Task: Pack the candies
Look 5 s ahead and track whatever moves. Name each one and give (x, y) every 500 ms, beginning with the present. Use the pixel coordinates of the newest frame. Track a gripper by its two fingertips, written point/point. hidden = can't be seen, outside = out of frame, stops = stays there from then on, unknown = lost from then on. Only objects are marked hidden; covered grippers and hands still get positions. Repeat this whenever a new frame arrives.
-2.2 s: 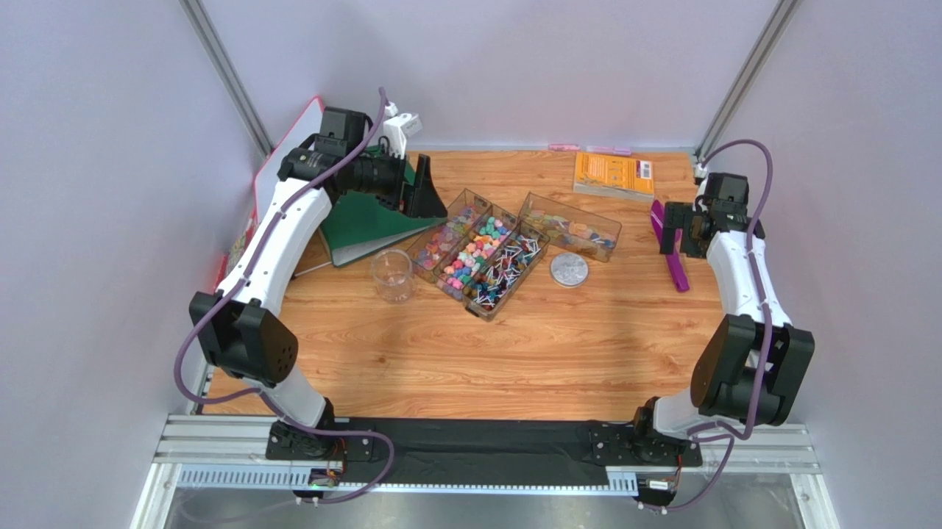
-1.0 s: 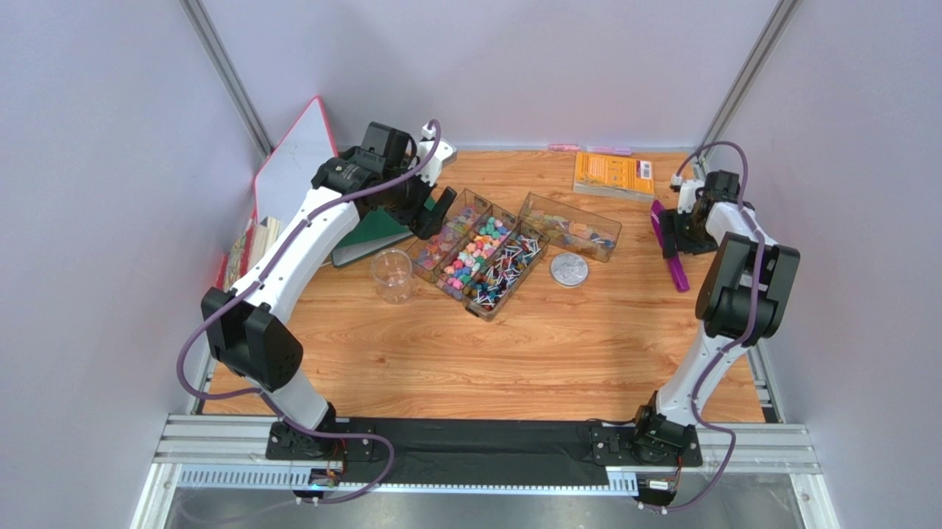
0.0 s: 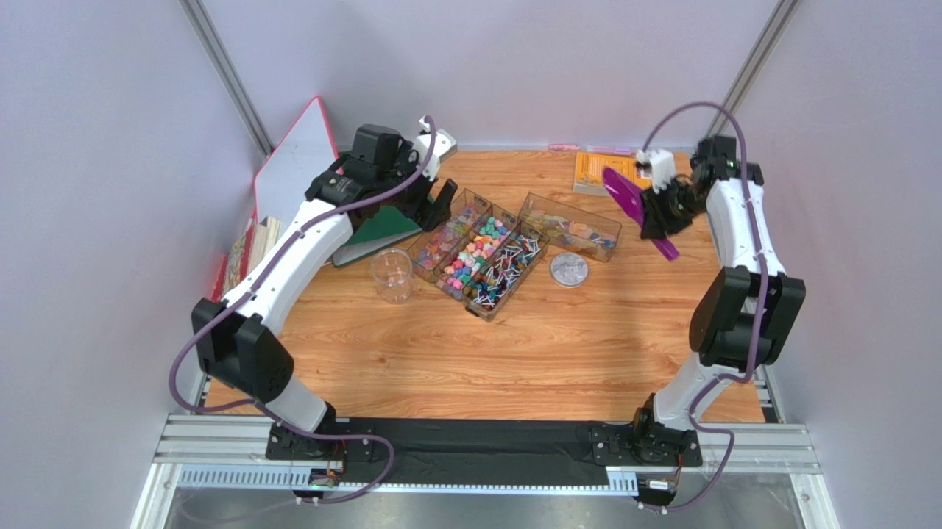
purple plastic scoop: (637, 210) (563, 205) (517, 227) (517, 231) (517, 232) (516, 240) (516, 242) (518, 234) (521, 219) stops
robot's left gripper: (423, 190)/(450, 216) (460, 176)/(473, 199) (464, 193)/(475, 213) (476, 201)/(480, 211) (486, 207)/(486, 207) (478, 213)/(478, 213) (481, 223)/(481, 223) (484, 213)/(484, 213) stops
robot's right gripper: (645, 236)/(651, 232) (556, 244)/(557, 237) (534, 255)/(535, 249) (533, 257)/(533, 251) (540, 263)/(542, 254) (565, 269)/(591, 226) (553, 247)/(571, 214) (545, 250)/(559, 218) (537, 264)/(550, 234) (535, 250)/(550, 220) (535, 251)/(547, 226)

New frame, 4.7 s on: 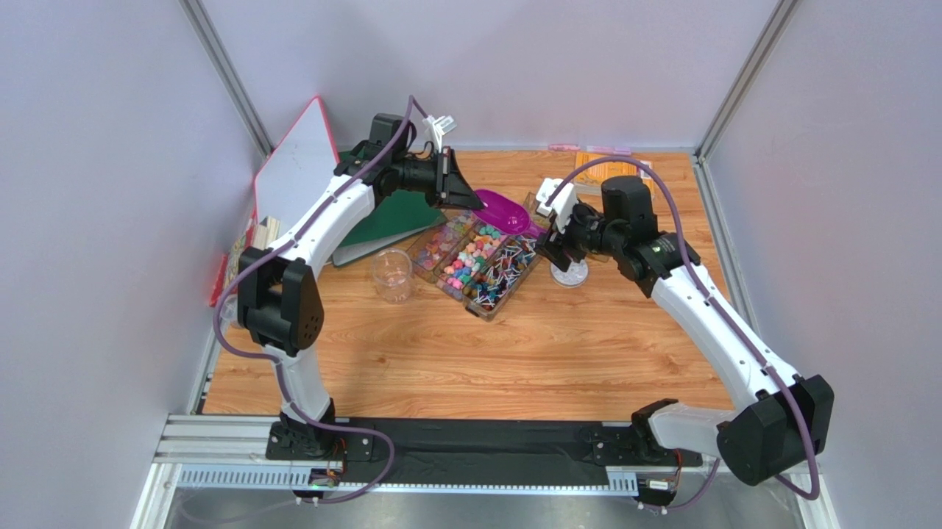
purple plastic scoop: (523, 222) (526, 221) (538, 218) (560, 221) (566, 233) (568, 239) (570, 241) (580, 240) (603, 242) (608, 245) (609, 247)
clear round jar: (391, 275) (391, 275) (391, 275) (391, 275) (391, 275) (391, 275) (390, 273) (398, 308) (482, 356) (507, 365) (514, 366)
robot's left gripper: (484, 206)/(484, 206) (484, 207)/(484, 207) (482, 207)/(482, 207) (422, 191)/(439, 208) (384, 269)/(392, 294) (395, 262)/(403, 285) (398, 283)/(398, 283) (423, 329)/(423, 329) (484, 367)/(484, 367) (509, 380)/(509, 380) (517, 349)/(511, 372)
robot's right gripper: (535, 249)/(549, 221) (535, 250)/(546, 227) (536, 239)/(539, 232) (575, 241)/(581, 234) (579, 258)/(585, 252) (581, 261)/(587, 255) (583, 264)/(589, 258) (594, 261)/(600, 256) (616, 265)/(623, 261) (619, 267)/(626, 261) (621, 272)/(628, 267)

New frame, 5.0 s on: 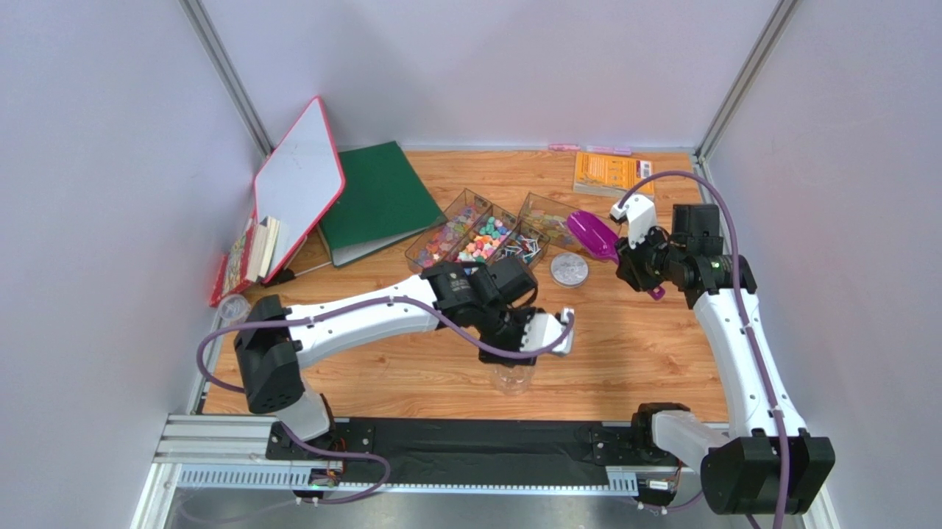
purple plastic scoop: (609, 247) (618, 217) (617, 224) (617, 231) (617, 238) (630, 247) (631, 251) (613, 253) (589, 238) (571, 227) (564, 212)
three-compartment candy tray: (478, 254) (478, 254) (479, 254) (483, 251) (486, 248) (505, 246) (523, 249) stops
narrow clear candy bin: (570, 228) (570, 228) (570, 229) (577, 235) (583, 241) (602, 266) (611, 298) stops
round silver lid: (570, 269) (570, 269) (569, 269) (567, 274) (565, 278) (573, 295) (571, 319) stops
robot's left gripper: (517, 341)/(512, 365) (490, 233)/(495, 252) (488, 241)/(496, 258) (493, 254)/(497, 262) (496, 251)/(496, 252) (510, 254)/(510, 254) (532, 258)/(532, 263) (502, 221)/(507, 239) (482, 214)/(485, 219) (529, 216)/(529, 216) (543, 211)/(543, 211)
robot's right gripper: (621, 272)/(628, 266) (639, 238)/(645, 231) (643, 240)/(648, 232) (643, 242)/(648, 233) (644, 255)/(649, 247) (659, 265)/(664, 257) (660, 270)/(665, 262) (652, 264)/(657, 256) (616, 238)/(617, 229) (593, 239)/(595, 230) (581, 221)/(583, 212)

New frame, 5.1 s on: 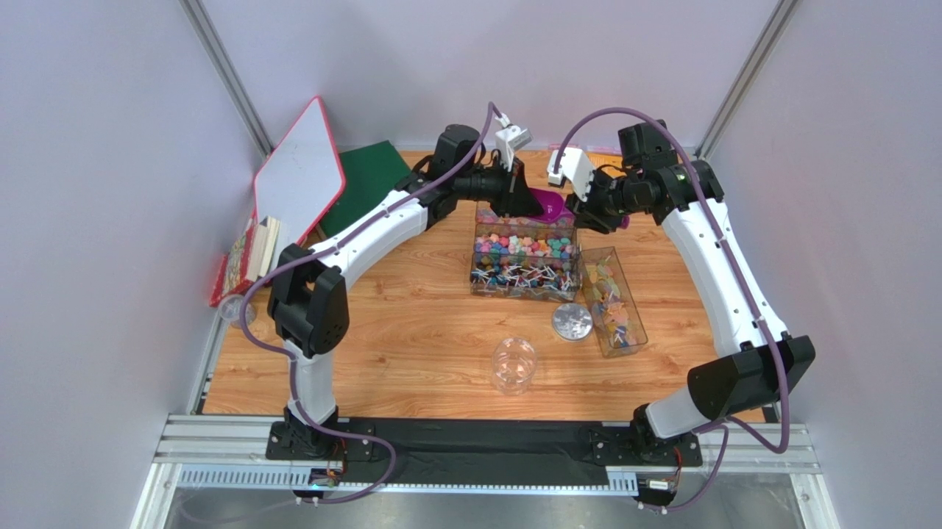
purple plastic scoop: (564, 209) (568, 219) (576, 230) (588, 256) (576, 263) (564, 270) (548, 275) (533, 275) (527, 275) stops
robot's left gripper: (544, 211)/(544, 211) (519, 191)/(522, 194) (452, 252)/(454, 254) (451, 268)/(452, 269) (467, 278)/(469, 279) (469, 281)/(471, 282) (469, 280)/(471, 280) (465, 279)/(467, 279) (449, 271)/(452, 272) (431, 270)/(434, 271) (421, 255)/(425, 256)
robot's right gripper: (579, 221)/(582, 212) (590, 230)/(593, 221) (598, 235)/(599, 227) (611, 259)/(610, 251) (604, 263)/(603, 255) (597, 265)/(597, 257) (583, 267)/(583, 259) (563, 270)/(563, 262) (549, 276)/(549, 268) (547, 283)/(548, 276) (547, 292)/(548, 285)

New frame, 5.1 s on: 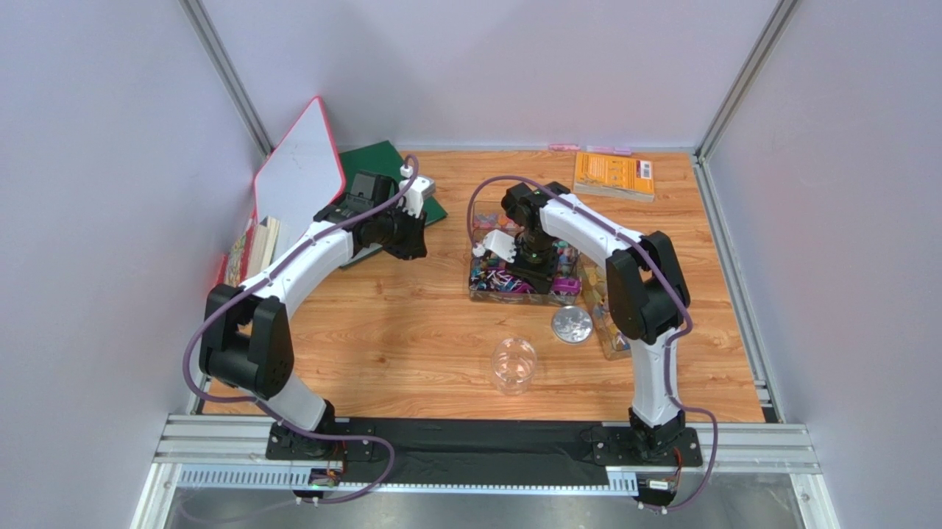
purple plastic scoop: (524, 279) (523, 278) (520, 275) (526, 275) (538, 273) (546, 274) (556, 289) (567, 323) (565, 336) stops
robot's left gripper: (422, 252)/(425, 253) (428, 239)/(431, 241) (429, 241)/(432, 243) (431, 242)/(434, 244) (430, 241)/(434, 243) (425, 227)/(437, 237) (411, 240)/(440, 257) (415, 254)/(441, 271) (406, 252)/(434, 270) (402, 252)/(431, 271) (399, 251)/(428, 269)
robot's right gripper: (546, 293)/(547, 286) (543, 291)/(545, 285) (543, 286)/(546, 280) (548, 289)/(551, 282) (560, 288)/(562, 282) (556, 287)/(559, 279) (586, 307)/(588, 298) (606, 330)/(605, 320) (604, 333)/(602, 323) stops

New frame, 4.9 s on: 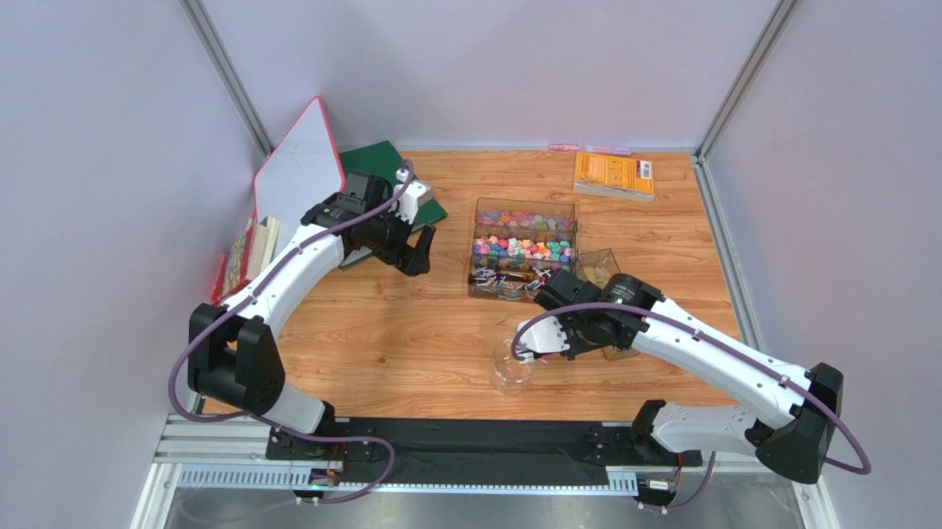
purple plastic scoop: (564, 339) (560, 339) (559, 339) (546, 297) (531, 268) (530, 265) (531, 274) (532, 279) (538, 262) (554, 224) (567, 198)
robot's left gripper: (399, 251)/(428, 269) (397, 246)/(427, 265) (396, 245)/(427, 264) (438, 230)/(455, 243) (462, 246)/(472, 250) (483, 252)/(483, 252) (489, 267)/(489, 267) (490, 269)/(490, 269) (495, 263)/(494, 261) (465, 211)/(473, 216) (444, 233)/(458, 242)
robot's right gripper: (602, 328)/(599, 318) (598, 326)/(595, 316) (597, 322)/(594, 313) (596, 297)/(597, 287) (565, 276)/(567, 266) (557, 273)/(559, 263) (560, 290)/(562, 279) (555, 288)/(558, 278) (555, 278)/(559, 268) (585, 250)/(588, 240) (594, 204)/(594, 195)

